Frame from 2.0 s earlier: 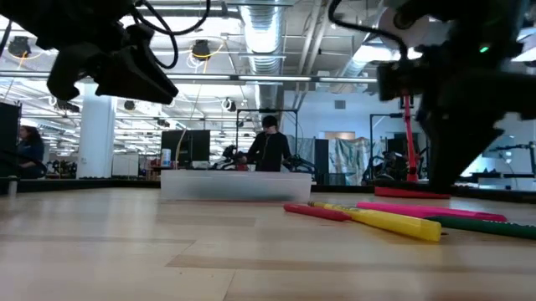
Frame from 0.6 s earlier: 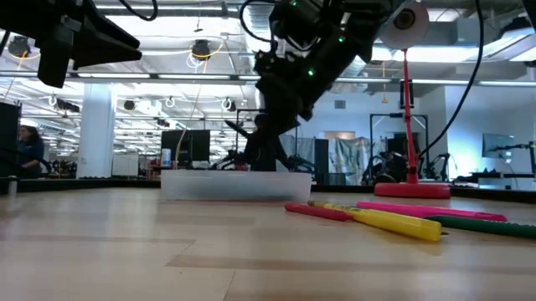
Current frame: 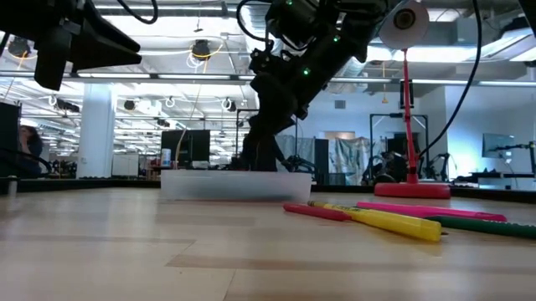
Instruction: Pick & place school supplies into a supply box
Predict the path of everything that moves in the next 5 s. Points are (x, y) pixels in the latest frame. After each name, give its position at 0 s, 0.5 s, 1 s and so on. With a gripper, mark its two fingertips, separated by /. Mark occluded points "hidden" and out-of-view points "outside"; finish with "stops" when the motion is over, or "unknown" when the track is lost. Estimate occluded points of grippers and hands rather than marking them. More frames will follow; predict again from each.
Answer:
red crayon: (317, 212) (317, 212) (317, 212) (317, 212) (317, 212) (317, 212) (310, 211) (303, 210) (266, 208) (222, 199) (218, 176)
yellow wooden pencil: (375, 217) (375, 217) (375, 217) (375, 217) (375, 217) (375, 217) (386, 217) (396, 217) stops
robot's left gripper: (139, 49)/(140, 59) (129, 86)/(117, 96) (140, 79)/(119, 84) (241, 121)/(219, 130) (314, 172)/(301, 181) (309, 198)/(296, 204) (316, 215)/(307, 222) (282, 240)/(281, 241) (238, 233)/(233, 235) (219, 213)/(216, 214) (217, 158)/(216, 159)
robot's right gripper: (248, 141)/(252, 141) (254, 123)/(257, 120) (310, 88)/(309, 86) (378, 66)/(372, 67) (397, 41)/(389, 45) stops

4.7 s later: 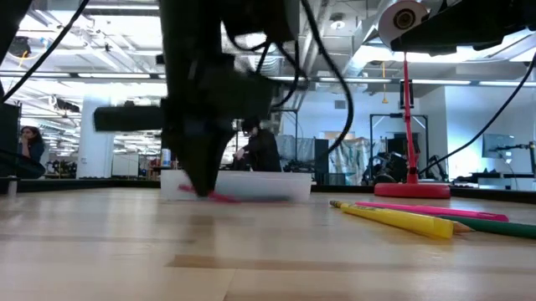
red crayon: (209, 195) (225, 164) (234, 158) (234, 190) (234, 196) stops
pink highlighter: (430, 212) (430, 212) (430, 212) (430, 212) (430, 212) (430, 212) (430, 212) (432, 212) (434, 211) (434, 209) (423, 197)
robot's left gripper: (206, 194)/(205, 195) (225, 137)/(224, 137) (229, 161)/(229, 161) (232, 164)/(227, 166) (220, 106)/(213, 104) (163, 65)/(151, 61) (154, 49)/(141, 45) (155, 46)/(142, 45) (157, 43)/(146, 43) (156, 45)/(145, 45) (155, 50)/(144, 50)
robot's right gripper: (400, 42)/(392, 47) (401, 47)/(393, 52) (402, 49)/(393, 53) (402, 51)/(394, 56) (404, 58)/(397, 64) (402, 57)/(396, 66) (387, 131)/(384, 136) (397, 183)/(398, 183) (416, 218)/(417, 216) (426, 221)/(426, 220) (427, 204)/(427, 203)

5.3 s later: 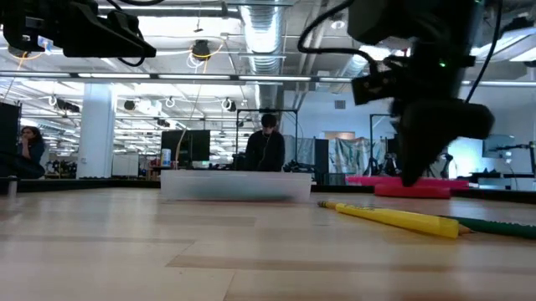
pink highlighter: (407, 182) (314, 143) (267, 137) (261, 155) (259, 173) (260, 193) stops
dark green marker: (487, 227) (487, 227) (487, 227) (487, 227) (487, 227) (487, 227) (487, 227) (487, 227) (487, 227) (489, 226) (463, 215)
robot's left gripper: (155, 51)/(143, 50) (155, 50)/(144, 50) (154, 53)/(143, 53) (154, 53)/(143, 54) (153, 56)/(142, 57) (127, 56)/(102, 55) (149, 86)/(123, 88) (173, 83)/(151, 90) (193, 82)/(176, 90) (200, 85)/(186, 93) (198, 91)/(184, 98)
robot's right gripper: (406, 185)/(406, 184) (305, 144)/(305, 144) (269, 129)/(269, 129) (260, 163)/(261, 162) (256, 162)/(259, 161) (268, 135)/(273, 133) (353, 149)/(355, 147) (443, 141)/(441, 142) (501, 226)/(495, 221) (519, 245)/(517, 240) (488, 235)/(488, 234)

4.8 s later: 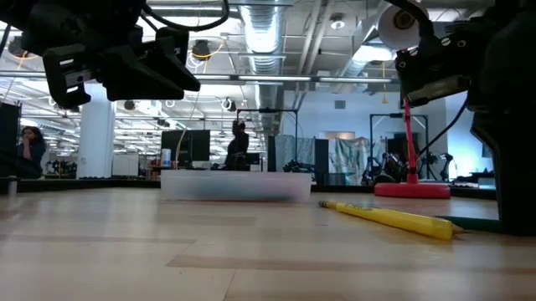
dark green marker: (491, 226) (422, 198) (354, 170) (293, 155) (261, 173) (258, 191) stops
yellow wooden pencil: (394, 217) (394, 217) (394, 217) (394, 217) (394, 217) (394, 217) (394, 217) (394, 217) (394, 217) (396, 217) (407, 216)
robot's left gripper: (200, 85)/(186, 93) (195, 109)/(183, 116) (176, 126)/(166, 135) (151, 122)/(142, 128) (149, 123)/(140, 129) (168, 88)/(151, 91) (249, 92)/(234, 101) (342, 184)/(329, 195) (339, 180)/(324, 185) (334, 208)/(319, 212) (321, 226)/(315, 228)
robot's right gripper: (508, 242)/(507, 241) (443, 212)/(443, 212) (360, 171)/(360, 171) (266, 153)/(266, 152) (261, 156)/(263, 154) (298, 125)/(305, 119) (395, 112)/(401, 107) (455, 136)/(459, 133) (468, 134)/(470, 132) (452, 135)/(454, 131) (452, 135)/(453, 131)

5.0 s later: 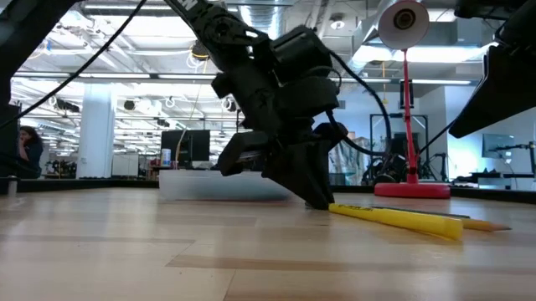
yellow wooden pencil: (407, 216) (405, 212) (344, 210) (283, 207) (256, 206) (269, 207) (266, 208) (267, 207) (276, 207) (296, 207) (308, 206)
yellow highlighter: (397, 219) (397, 219) (396, 222) (394, 224) (397, 226) (399, 226) (394, 226) (394, 226) (388, 225) (381, 225) (379, 225)
green crayon: (420, 214) (441, 211) (453, 208) (464, 205) (473, 203) (479, 201) (483, 200) (486, 199) stops
robot's left gripper: (321, 226)/(315, 228) (303, 234)/(301, 235) (299, 232)/(298, 233) (186, 201)/(186, 201) (204, 201)/(204, 201) (217, 198)/(217, 198) (203, 210)/(202, 210) (213, 217)/(206, 219) (220, 216)/(219, 217) (241, 210)/(241, 211) (258, 202)/(258, 202)

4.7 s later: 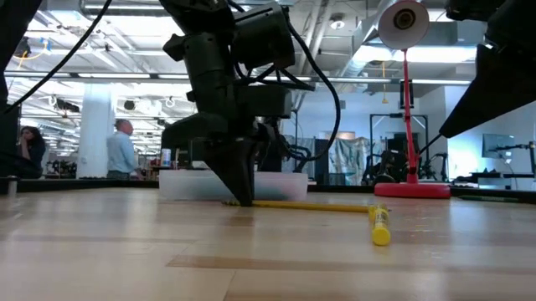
yellow wooden pencil: (306, 207) (310, 205) (314, 204) (317, 203) (317, 203) (317, 203) (317, 203) (317, 203) (317, 203) (316, 204) (312, 204)
robot's left gripper: (251, 204)/(251, 204) (264, 198)/(264, 198) (269, 192)/(269, 192) (273, 193)/(268, 196) (273, 194)/(267, 198) (269, 210)/(264, 214) (262, 208)/(260, 215) (258, 208)/(255, 213) (257, 212)/(256, 214) (252, 212)/(251, 216) (246, 216)/(243, 219)

